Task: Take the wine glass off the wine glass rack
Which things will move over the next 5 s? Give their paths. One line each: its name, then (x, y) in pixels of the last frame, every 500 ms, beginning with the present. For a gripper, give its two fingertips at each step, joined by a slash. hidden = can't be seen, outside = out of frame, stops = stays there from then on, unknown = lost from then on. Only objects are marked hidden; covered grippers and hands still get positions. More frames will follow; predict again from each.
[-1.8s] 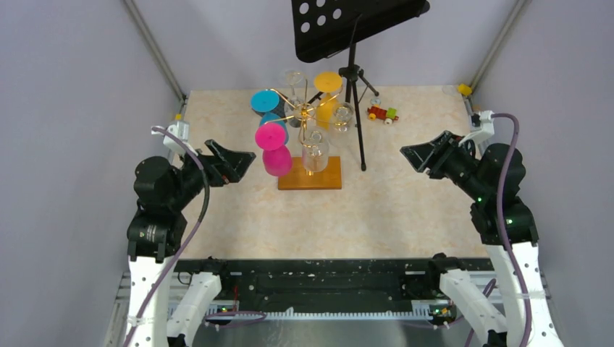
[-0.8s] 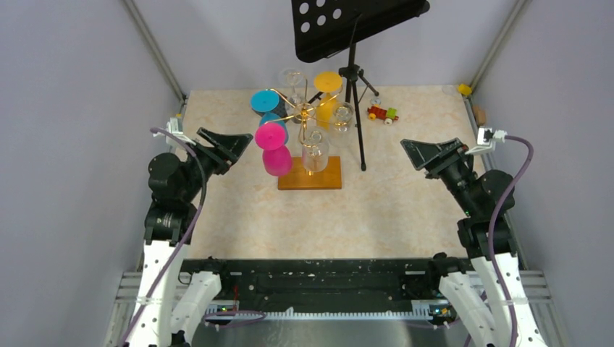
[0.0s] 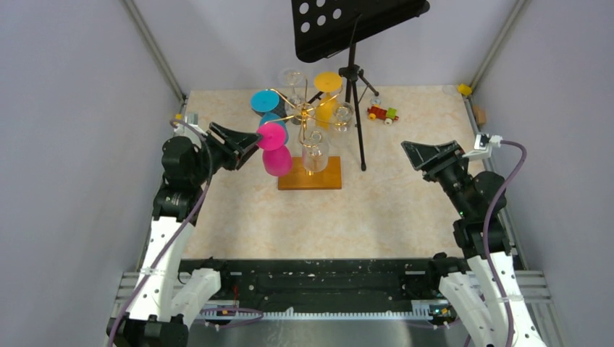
pink wine glass: (275, 153) (273, 149) (271, 145) (271, 137) (282, 135) (288, 144) (288, 154) (293, 177) (325, 190) (340, 166) (353, 164)
robot's left gripper: (257, 144)/(261, 135) (262, 137)/(262, 137) (258, 130)/(258, 130) (257, 122)/(257, 122) (269, 122)/(269, 122) (277, 131)/(277, 131) (276, 141)/(276, 141) (277, 166)/(277, 166) (306, 177)/(306, 177) (309, 150)/(309, 150) (316, 142)/(316, 142)
robot's right gripper: (405, 141)/(412, 147) (404, 145)/(412, 152) (405, 146)/(412, 154) (404, 147)/(412, 155) (402, 149)/(410, 159) (398, 152)/(408, 163) (392, 156)/(402, 166) (377, 170)/(384, 177) (369, 176)/(372, 177) (380, 175)/(376, 170) (393, 178)/(379, 166)

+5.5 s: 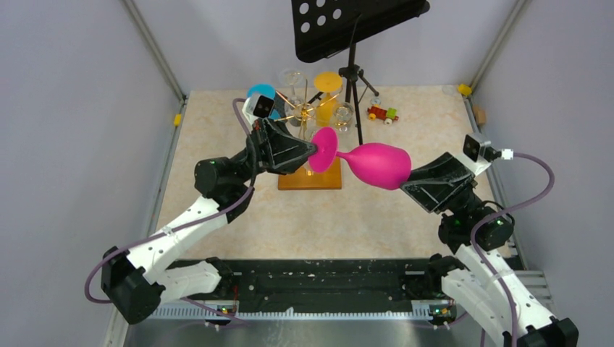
pink wine glass: (366, 162) (384, 144) (408, 123) (421, 129) (409, 152) (401, 150) (396, 147) stops
robot's left gripper: (316, 144)/(316, 144) (332, 147)/(312, 143) (325, 150)/(321, 154) (293, 163)/(314, 173) (273, 163)/(296, 174) (267, 160)/(291, 170) (265, 159)/(290, 169) (268, 153)/(293, 158) (281, 151)/(301, 150) (274, 150)/(296, 153) (269, 150)/(292, 156)
robot's right gripper: (401, 180)/(396, 174) (407, 172)/(406, 171) (421, 126)/(421, 126) (420, 135)/(421, 135) (400, 153)/(400, 153) (390, 149)/(391, 148) (383, 140)/(393, 139) (386, 141)/(397, 141) (372, 149)/(377, 154) (336, 140)/(339, 148) (324, 134)/(327, 142)

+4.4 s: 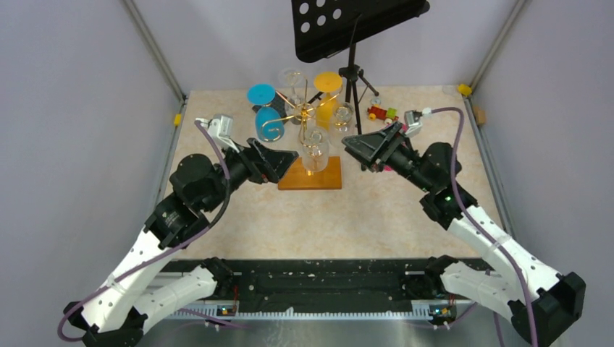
clear wine glass: (315, 151) (314, 150) (314, 149) (315, 146) (314, 147) (311, 148) (308, 144) (309, 138) (312, 130) (325, 137) (334, 143)
robot's left gripper: (275, 151)/(296, 152) (270, 150)/(292, 156) (269, 151)/(292, 157) (267, 153)/(291, 158) (265, 153)/(289, 157) (264, 153)/(288, 156) (262, 152)/(286, 155) (260, 152)/(285, 155) (262, 154)/(286, 157) (265, 156)/(289, 159) (273, 157)/(296, 161)
robot's right gripper: (344, 139)/(346, 147) (323, 136)/(327, 144) (323, 129)/(324, 132) (323, 130)/(323, 131) (322, 131)/(322, 132) (318, 133)/(318, 134) (310, 129)/(311, 130) (314, 124)/(314, 125) (322, 118)/(323, 118) (334, 119)/(335, 120) (345, 126)/(345, 127)

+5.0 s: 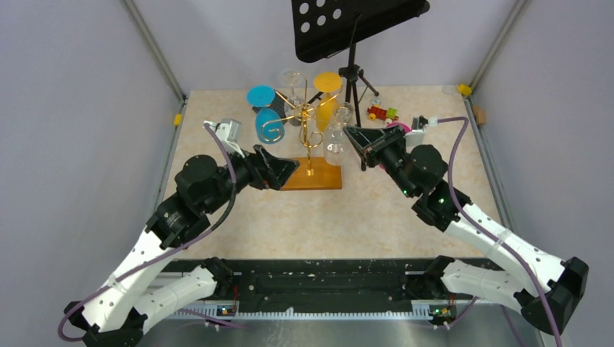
clear wine glass: (335, 144) (334, 158) (333, 172) (332, 181) (329, 179) (331, 180) (344, 161) (353, 148) (349, 146) stops
robot's left gripper: (275, 158)/(298, 161) (300, 161)/(315, 163) (327, 173)/(332, 170) (320, 175)/(330, 170) (328, 177)/(329, 176) (329, 180)/(329, 180) (335, 159)/(335, 159) (331, 135)/(331, 135) (317, 136)/(317, 136) (312, 132)/(312, 132) (312, 132)/(312, 132)
robot's right gripper: (346, 128)/(346, 129) (352, 151)/(352, 152) (341, 172)/(341, 173) (341, 171)/(341, 172) (338, 168)/(338, 169) (344, 162)/(344, 169) (375, 164)/(374, 168) (374, 171)/(367, 160) (371, 180)/(365, 166) (366, 176)/(361, 161) (358, 163)/(358, 161)

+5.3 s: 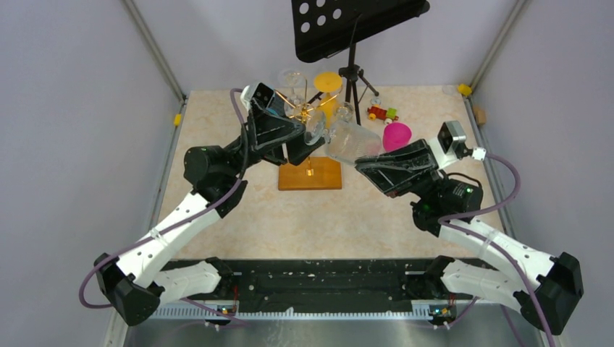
clear wine glass: (347, 140) (376, 120) hidden hidden hidden (423, 156) (420, 155) stops
robot's left gripper: (322, 136)/(303, 124) (327, 140)/(309, 135) (294, 142)/(309, 152) (267, 140)/(289, 151) (268, 147)/(290, 158) stops
robot's right gripper: (360, 162)/(359, 160) (382, 141)/(382, 140) (420, 122)/(422, 122) (444, 132)/(446, 133) (420, 150)/(421, 150) (416, 149)/(417, 150) (414, 153)/(415, 153) (414, 145)/(419, 146) (416, 138)/(421, 139) (393, 117)/(405, 120) (359, 110)/(364, 116)

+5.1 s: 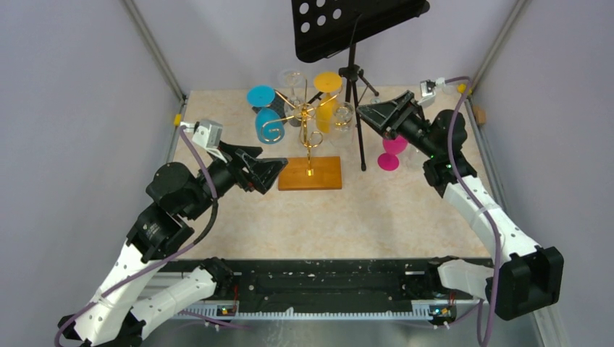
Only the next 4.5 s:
clear wine glass: (342, 122) (342, 122) (342, 121) (341, 119) (341, 118) (343, 120) (344, 123) (340, 126) (335, 124) (328, 116)
robot's right gripper: (357, 108)/(361, 115) (353, 106)/(354, 110) (347, 105)/(348, 108) (344, 101)/(346, 105) (343, 103)/(343, 104) (344, 103)/(345, 103) (349, 104)/(349, 105) (348, 111)/(348, 112) (336, 111)/(336, 111) (332, 100)/(332, 100)

